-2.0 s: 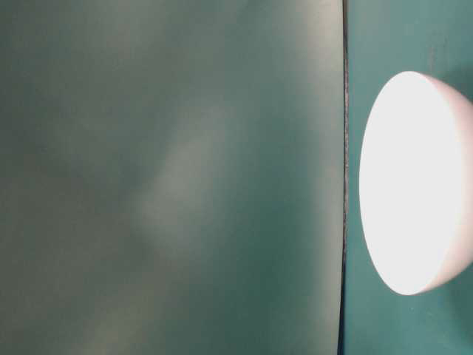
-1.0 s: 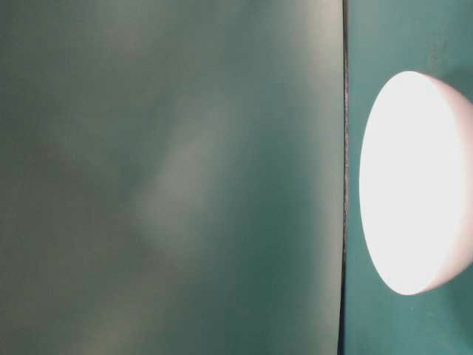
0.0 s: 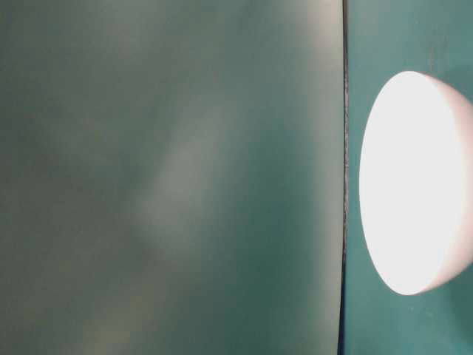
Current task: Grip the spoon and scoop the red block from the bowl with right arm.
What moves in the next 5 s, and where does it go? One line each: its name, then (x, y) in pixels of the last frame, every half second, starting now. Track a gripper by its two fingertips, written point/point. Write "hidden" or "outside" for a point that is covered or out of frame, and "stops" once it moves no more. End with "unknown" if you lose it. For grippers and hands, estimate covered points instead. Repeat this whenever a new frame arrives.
red plastic spoon: hidden hidden hidden hidden hidden (331, 90) (369, 90) (381, 89) (386, 99) (391, 125) (396, 152)
robot's right gripper: outside outside outside outside outside (278, 2)/(296, 10) (310, 53)/(318, 53) (316, 66)/(314, 68) (333, 60)/(327, 64) (349, 97)/(341, 97) (353, 129)/(343, 126)

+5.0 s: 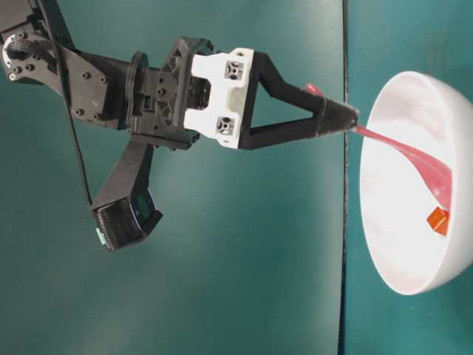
red plastic spoon: (396, 152) (389, 170) (386, 189) (388, 158) (390, 127) (392, 96) (398, 140) (386, 185) (367, 186) (298, 139) (217, 120)
small red-orange block: (441, 221) (433, 245) (427, 257) (437, 231) (449, 205) (460, 180) (442, 221) (418, 257) (392, 257) (311, 204) (229, 188)
white bowl: (420, 183) (421, 184) (418, 192) (419, 189) (419, 186) (419, 183) (419, 183) (418, 192) (418, 187) (419, 183) (419, 183)
robot's right gripper: (353, 129)/(343, 126) (343, 145)/(333, 137) (340, 164)/(334, 152) (294, 130)/(296, 119) (286, 72)/(290, 66) (344, 70)/(337, 64) (362, 116)/(353, 105) (334, 179)/(332, 160) (324, 164)/(324, 147) (277, 80)/(284, 80) (170, 47)/(193, 54)

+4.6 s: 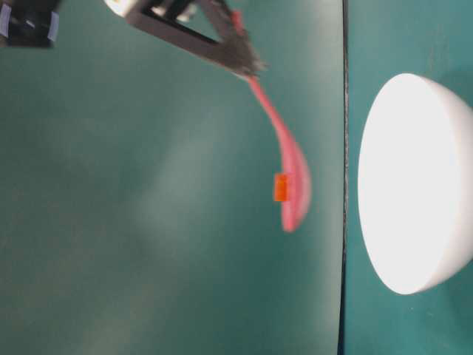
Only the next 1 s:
red plastic spoon: (276, 124) (198, 118) (174, 118)
small red-orange block: (286, 187) (209, 188) (186, 190)
robot's right gripper: (240, 66)/(253, 69) (153, 52)/(178, 59) (128, 55)/(157, 62)

